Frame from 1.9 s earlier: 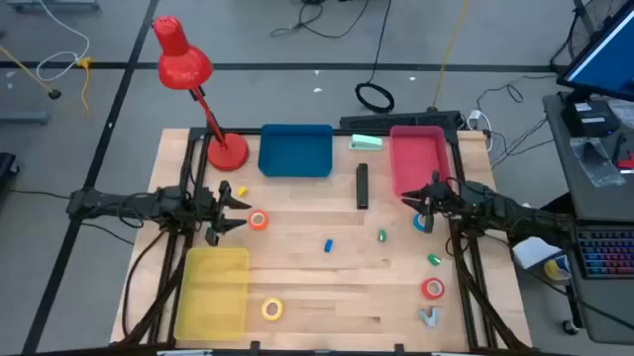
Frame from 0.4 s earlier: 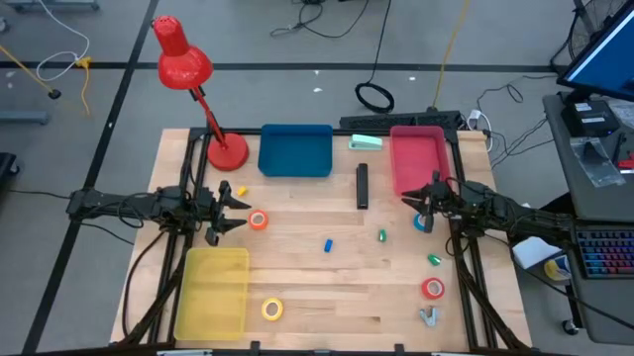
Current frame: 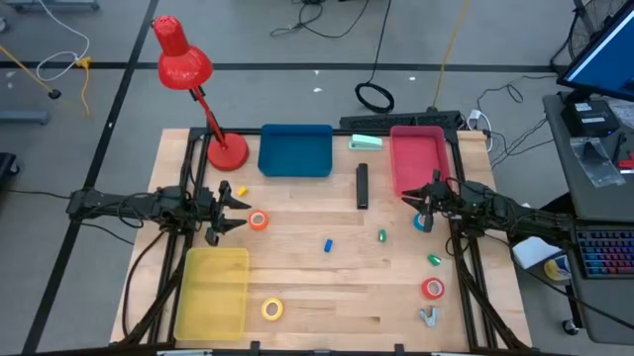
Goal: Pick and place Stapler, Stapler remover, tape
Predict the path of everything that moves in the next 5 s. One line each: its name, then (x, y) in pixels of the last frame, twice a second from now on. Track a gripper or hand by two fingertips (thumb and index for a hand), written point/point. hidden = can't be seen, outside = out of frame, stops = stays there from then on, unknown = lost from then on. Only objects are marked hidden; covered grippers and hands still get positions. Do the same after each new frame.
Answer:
robot's left gripper: (251, 208)/(248, 222) (251, 206)/(248, 220) (238, 190)/(235, 204) (231, 185)/(227, 200) (232, 186)/(226, 199) (233, 187)/(227, 199) (233, 187)/(227, 199) (233, 185)/(227, 197) (233, 178)/(229, 189) stops
robot's right gripper: (401, 198)/(402, 194) (401, 198)/(402, 194) (405, 187)/(405, 184) (406, 183)/(406, 180) (392, 176)/(392, 174) (366, 175)/(366, 175) (364, 180)/(364, 180) (362, 171)/(367, 169) (355, 176)/(368, 169) (356, 172)/(369, 165) (359, 171)/(372, 165)

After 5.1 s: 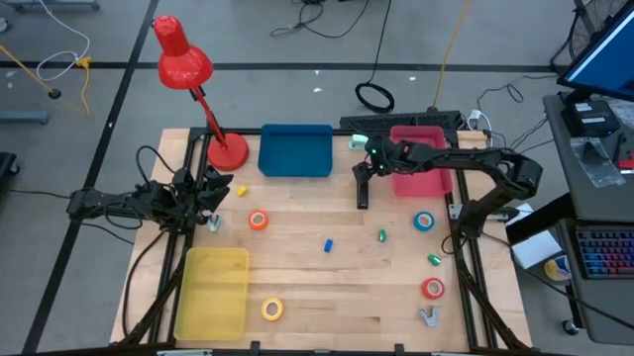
black stapler: (363, 186) (363, 186) (363, 186) (363, 183) (355, 172) (347, 159) (338, 177) (346, 209) (357, 228) (354, 231) (350, 234)
robot's left gripper: (233, 177)/(229, 188) (232, 170)/(229, 180) (232, 170)/(229, 180) (232, 170)/(229, 180) (232, 169)/(229, 179) (245, 175)/(242, 183) (270, 176)/(270, 187) (307, 195)/(309, 207) (334, 210)/(337, 223) (347, 218)/(349, 232) (345, 221)/(348, 235)
robot's right gripper: (358, 172)/(372, 167) (355, 174)/(369, 169) (355, 176)/(367, 172) (354, 173)/(360, 171) (356, 151)/(361, 149) (342, 141)/(345, 138) (331, 167)/(332, 161) (339, 207)/(339, 200) (349, 229)/(347, 222) (355, 233)/(353, 225) (347, 239)/(345, 232)

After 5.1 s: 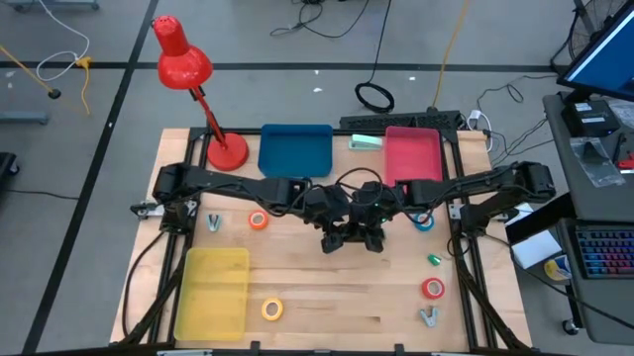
black stapler: (350, 234) (348, 234) (346, 235) (340, 234) (318, 229) (275, 240) (233, 276) (218, 286) (217, 278) (219, 273) (225, 276)
robot's left gripper: (345, 220)/(349, 233) (345, 219)/(347, 232) (345, 220)/(347, 231) (344, 225)/(345, 233) (315, 224)/(318, 232) (261, 236)/(268, 242) (213, 283)/(223, 285) (200, 287)/(210, 289) (202, 276)/(212, 278) (210, 277)/(220, 279) (214, 283)/(227, 286)
robot's right gripper: (346, 239)/(345, 232) (344, 240)/(343, 232) (342, 239)/(340, 232) (344, 243)/(342, 231) (349, 241)/(347, 227) (350, 235)/(349, 221) (349, 234)/(348, 221) stops

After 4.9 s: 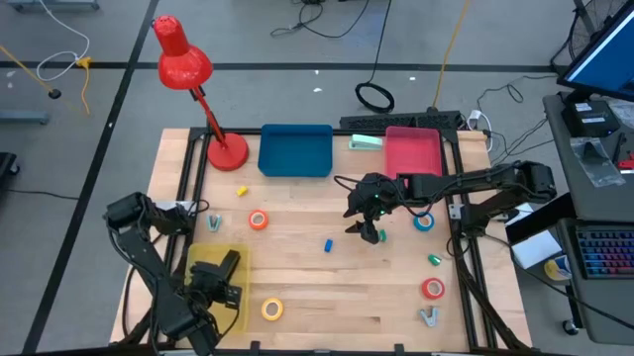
robot's left gripper: (214, 281)/(224, 283) (211, 283)/(226, 286) (235, 244)/(246, 250) (247, 212)/(257, 219) (255, 201)/(265, 209) (268, 203)/(276, 212) (276, 199)/(283, 209) (299, 207)/(305, 216) (309, 198)/(314, 206) stops
robot's right gripper: (345, 231)/(344, 217) (345, 231)/(344, 218) (356, 234)/(356, 221) (360, 235)/(360, 223) (374, 236)/(376, 224) (378, 237)/(380, 224) (373, 215)/(376, 201) (363, 167)/(368, 154) (358, 139)/(364, 126) (366, 145)/(368, 131) (363, 144)/(365, 130)

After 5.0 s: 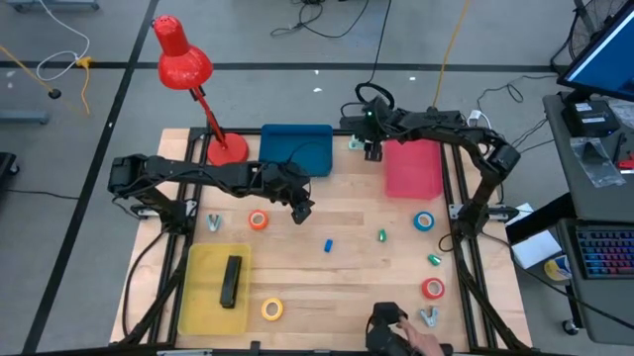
mint green stapler: (366, 142) (366, 142) (365, 141) (363, 142) (362, 164) (353, 208) (340, 227) (332, 242) (329, 246) stops
human hand: (397, 325)/(401, 316) (392, 321)/(396, 312) (391, 325)/(395, 315) (387, 333)/(392, 323) outside outside outside outside outside outside outside
robot's left gripper: (312, 194)/(316, 203) (312, 194)/(316, 202) (312, 194)/(316, 203) (312, 198)/(317, 206) (314, 211)/(318, 219) (321, 235)/(324, 244) (326, 249)/(327, 259) (324, 245)/(326, 255) (323, 234)/(325, 244) stops
robot's right gripper: (363, 144)/(365, 130) (361, 149)/(362, 136) (363, 147)/(364, 139) (358, 140)/(359, 134) (365, 172)/(365, 165) (352, 215)/(351, 207) (342, 238)/(340, 230) (333, 249)/(331, 242) (330, 247)/(328, 240) stops

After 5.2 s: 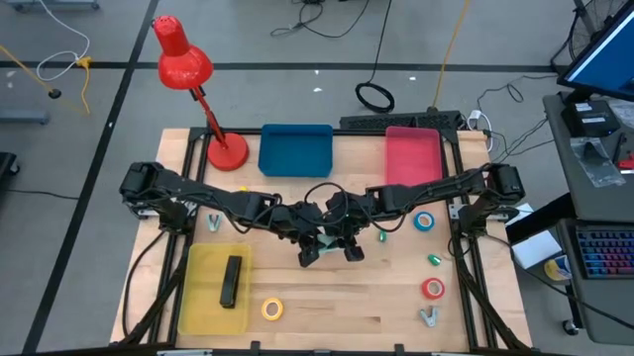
mint green stapler: (326, 245) (325, 245) (309, 240) (266, 237) (222, 255) (203, 270) (206, 269) (211, 267) (215, 267) (217, 269) (218, 271)
robot's left gripper: (325, 236)/(328, 246) (325, 235)/(327, 242) (308, 234)/(311, 241) (254, 230)/(260, 234) (209, 256)/(217, 258) (194, 264)/(202, 266) (199, 266)/(208, 268) (204, 266)/(213, 268) (206, 266)/(219, 269) (207, 255)/(220, 260) (227, 217)/(239, 222)
robot's right gripper: (327, 246)/(325, 239) (326, 247)/(323, 239) (330, 246)/(327, 234) (338, 236)/(336, 223) (336, 230)/(335, 217) (330, 225)/(329, 212) (329, 224)/(329, 212) (329, 225)/(329, 212) (329, 225)/(329, 213) (334, 223)/(334, 210) (354, 215)/(354, 203)

